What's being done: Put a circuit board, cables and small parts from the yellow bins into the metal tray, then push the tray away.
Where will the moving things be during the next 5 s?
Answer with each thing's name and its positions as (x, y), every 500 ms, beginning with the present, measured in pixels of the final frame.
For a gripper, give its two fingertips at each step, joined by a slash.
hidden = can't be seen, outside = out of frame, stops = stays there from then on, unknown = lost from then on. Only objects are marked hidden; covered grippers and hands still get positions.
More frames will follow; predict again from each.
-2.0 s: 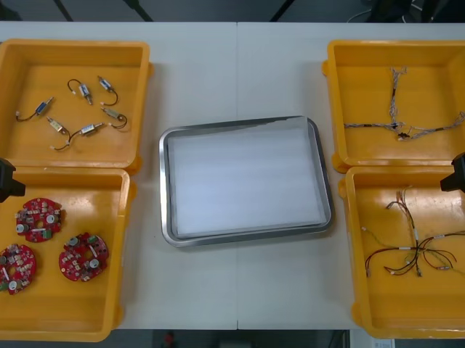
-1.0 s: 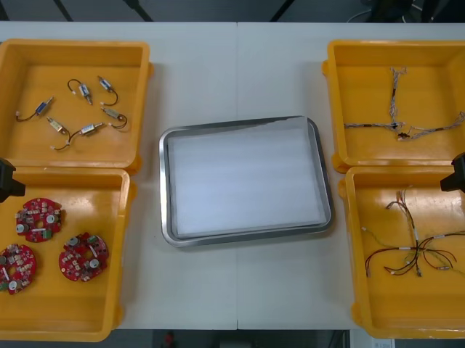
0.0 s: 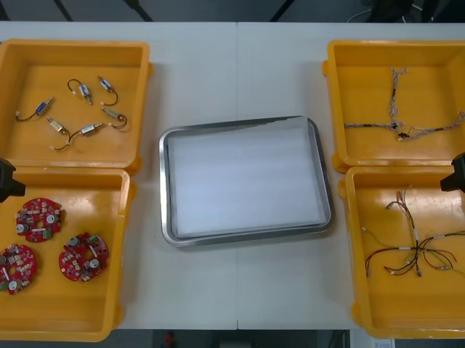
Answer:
left gripper: (25, 187)/(24, 194) (25, 187)/(24, 194) (23, 190)/(22, 198) (20, 198)/(18, 206) (16, 206)/(14, 215) (13, 212)/(9, 220) (12, 212)/(7, 221) outside outside outside outside
right gripper: (441, 182)/(442, 190) (441, 182)/(442, 190) (440, 185)/(441, 193) (437, 192)/(439, 200) (433, 199)/(436, 207) (437, 209)/(442, 217) (451, 219)/(456, 226) (461, 224)/(462, 232) (458, 228)/(458, 240) (446, 229)/(446, 247) (447, 232)/(447, 252)

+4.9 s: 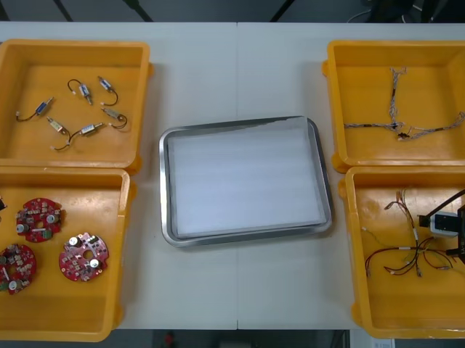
red, black and yellow cable: (441, 247) (441, 247) (441, 247) (440, 244) (439, 240) (439, 235) (447, 225) (454, 212) (450, 197) (447, 183) (444, 174)
right gripper: (447, 232)/(447, 252) (446, 232)/(446, 252) (444, 234)/(444, 243) (444, 232)/(445, 238) (445, 227)/(446, 233) (450, 226)/(451, 233) (464, 217)/(464, 223) outside outside outside outside

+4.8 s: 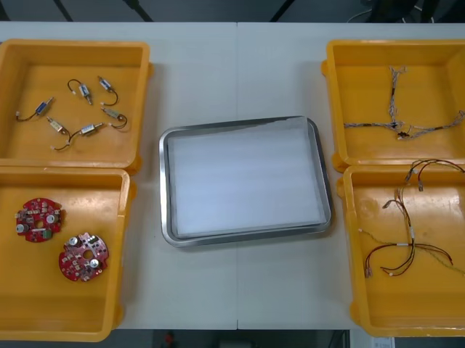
round red circuit board: hidden hidden hidden (85, 179) (154, 175) (187, 190) (196, 204) (199, 208) stops
red, black and yellow cable: (445, 174) (443, 173) (442, 172) (441, 171) (440, 171) (440, 171) (440, 171) (440, 171) (440, 171) (440, 171) (430, 179)
left gripper: outside outside outside (75, 182)/(66, 186) (148, 177)/(136, 181) (182, 193)/(169, 197) (191, 206)/(178, 210) (196, 209)/(179, 214) (201, 207)/(179, 214) (211, 196)/(183, 204) (155, 154)/(123, 159)
right gripper: outside outside outside (459, 179)/(456, 184) (459, 179)/(456, 184) (459, 179)/(456, 184) (459, 179)/(456, 184) (459, 179)/(456, 184) (459, 179)/(456, 184) (459, 179)/(456, 184) (446, 180)/(442, 185)

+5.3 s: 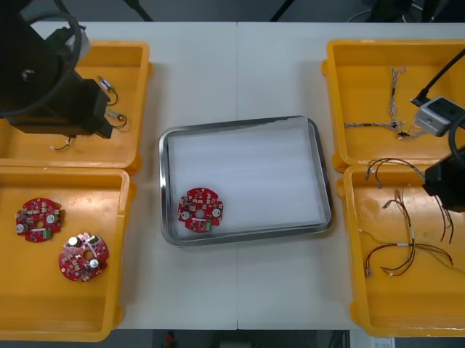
red, black and yellow cable: (416, 190) (360, 186) (321, 187) (295, 191) (280, 200) (273, 201) (271, 197) stops
left gripper: (109, 135)/(76, 135) (57, 100)/(23, 106) (36, 80)/(6, 87) (21, 72)/(0, 81) (18, 74)/(0, 84) (32, 77)/(10, 87) (50, 88)/(29, 93) (54, 103)/(35, 104) (59, 111)/(38, 105) stops
right gripper: (426, 181)/(423, 186) (365, 174)/(363, 180) (325, 176)/(323, 181) (298, 180)/(297, 186) (285, 190)/(285, 196) (278, 191)/(278, 200) (278, 183)/(279, 200) (288, 168)/(289, 192) (319, 144)/(317, 173) (366, 125)/(360, 154) (411, 109)/(402, 137)

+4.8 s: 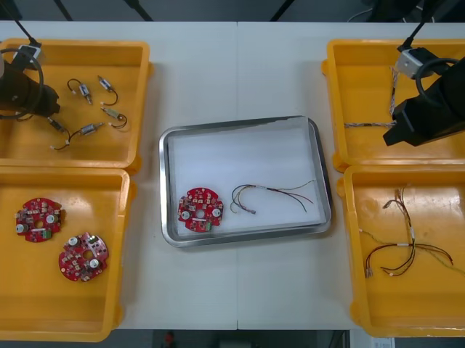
small blue solenoid with wire: (37, 109) (37, 109) (40, 113) (44, 112) (39, 103) (33, 91) (23, 96) (28, 105) (98, 120) (163, 146) (186, 162)
left gripper: (57, 110)/(38, 104) (57, 111)/(38, 104) (54, 113)/(44, 107) (56, 111)/(47, 105) (52, 99)/(43, 93) (46, 84)/(36, 80) (37, 87)/(26, 84) (42, 94)/(31, 93) (110, 108)/(100, 107) (173, 136)/(162, 137) (194, 153)/(184, 156)
right gripper: (394, 115)/(386, 142) (436, 102)/(426, 130) (453, 95)/(442, 122) (463, 93)/(455, 118) (460, 89)/(453, 110) (453, 84)/(447, 101) (445, 89)/(440, 105) (438, 95)/(432, 113) (441, 99)/(430, 120) (446, 112)/(435, 134) (439, 120)/(428, 142)

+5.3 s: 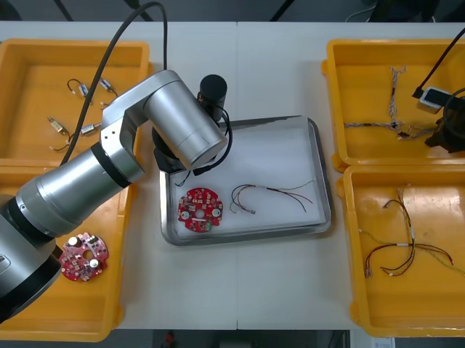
grey twisted cable: (432, 128) (428, 132) (426, 137) (423, 142) (422, 144) (422, 144) (422, 143) (422, 143) (419, 140) (417, 137) (409, 135)
left gripper: (194, 156)/(184, 159) (199, 155)/(181, 161) (189, 139)/(163, 150) (167, 114)/(135, 127) (124, 92)/(89, 102) (66, 77)/(35, 90) (20, 75)/(0, 86) (17, 67)/(0, 80) (13, 63)/(0, 80) (34, 81)/(11, 97) (48, 98)/(23, 113)
right gripper: (437, 123)/(426, 144) (432, 127)/(422, 143) (431, 132)/(423, 144) (430, 136)/(423, 146) (431, 135)/(425, 145) (439, 125)/(428, 145) (442, 120)/(432, 141) (438, 129)/(428, 147) (432, 136)/(427, 145) (430, 135)/(428, 141) (427, 131)/(425, 136)

